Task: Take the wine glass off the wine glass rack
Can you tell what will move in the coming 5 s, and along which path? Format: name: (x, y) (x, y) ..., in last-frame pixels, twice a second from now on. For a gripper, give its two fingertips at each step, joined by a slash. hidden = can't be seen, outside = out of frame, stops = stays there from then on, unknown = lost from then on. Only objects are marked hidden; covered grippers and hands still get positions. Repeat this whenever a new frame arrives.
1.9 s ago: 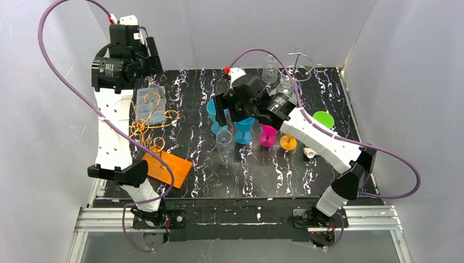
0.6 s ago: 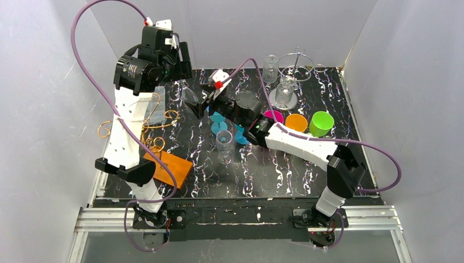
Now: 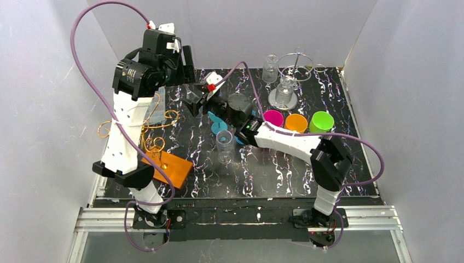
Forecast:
clear wine glass: (191, 94) (194, 97) (200, 101) (223, 108) (257, 122) (269, 149) (269, 164) (268, 166) stops
robot's left gripper: (176, 76)/(195, 75) (180, 78)/(199, 77) (182, 78)/(201, 76) (184, 67)/(209, 64) (182, 63)/(207, 76) (229, 102)/(247, 133) (244, 128)/(259, 158) (235, 138)/(249, 160) (244, 151)/(255, 164) (248, 158)/(257, 166) (253, 163)/(261, 170)
robot's right gripper: (181, 98)/(195, 84) (182, 88)/(191, 79) (185, 85)/(187, 83) (193, 85)/(194, 84) (221, 75)/(223, 75) (265, 104)/(266, 105) (265, 149)/(266, 151) (264, 157)/(264, 159) (263, 165)/(263, 167) stops

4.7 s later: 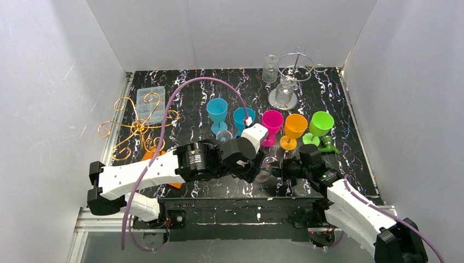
clear wine glass: (266, 169) (266, 169) (266, 169) (265, 166) (264, 162) (262, 159) (255, 154) (249, 153) (247, 153) (243, 153) (242, 154)
robot's left gripper: (253, 163)/(261, 170) (257, 166)/(264, 171) (259, 167)/(261, 169) (259, 164)/(260, 164) (257, 159)/(257, 159) (252, 154)/(252, 154) (244, 149)/(244, 149) (242, 150)/(243, 150) (244, 147)/(248, 149) (243, 144)/(252, 149) (242, 143)/(254, 149)
robot's right gripper: (262, 166)/(262, 167) (262, 167)/(262, 168) (262, 166)/(262, 167) (263, 161)/(262, 169) (262, 155)/(261, 171) (262, 150)/(261, 171) (262, 147)/(261, 169) stops

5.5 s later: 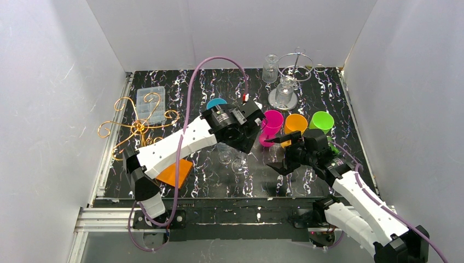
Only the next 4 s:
robot's left gripper: (236, 143)/(248, 149) (235, 140)/(248, 146) (231, 130)/(249, 137) (226, 108)/(248, 114) (222, 104)/(244, 109) stops
robot's right gripper: (266, 141)/(268, 163) (267, 130)/(273, 152) (277, 95)/(293, 111) (277, 79)/(301, 84) (279, 74)/(303, 74) (275, 70)/(298, 70) (276, 72)/(298, 71) (277, 79)/(298, 78) (280, 81)/(295, 81)

